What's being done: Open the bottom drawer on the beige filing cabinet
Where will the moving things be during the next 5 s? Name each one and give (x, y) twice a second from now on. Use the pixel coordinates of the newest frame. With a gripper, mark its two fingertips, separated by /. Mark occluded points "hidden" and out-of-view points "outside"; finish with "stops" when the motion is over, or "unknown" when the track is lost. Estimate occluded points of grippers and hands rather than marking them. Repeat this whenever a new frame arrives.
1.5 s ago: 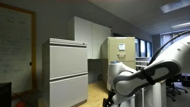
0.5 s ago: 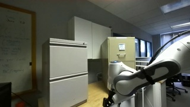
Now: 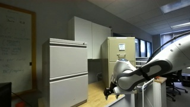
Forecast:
gripper: (116, 97)/(107, 98) (122, 89)/(114, 87) (126, 87)/(119, 84) (127, 88)/(119, 84) (123, 86)/(115, 82) (128, 79)/(122, 75) (131, 77)/(125, 72) (130, 79)/(125, 74) (130, 82)/(125, 77) (131, 81)/(126, 77) (129, 81)/(124, 76)

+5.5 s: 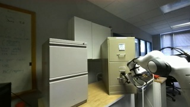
beige filing cabinet drawer: (122, 73) (122, 73) (122, 73) (122, 74) (123, 74) (124, 75) (125, 77) (127, 78) (129, 79) stops
gripper: (124, 82)/(120, 77) (124, 84)/(119, 79) (123, 82)/(121, 79) (123, 80)/(122, 80) (124, 81)/(123, 80) (126, 83)/(125, 82) (128, 85)/(127, 84) (131, 87)/(129, 86) (135, 91)/(131, 88) (140, 96)/(131, 89) (139, 96)/(132, 89)

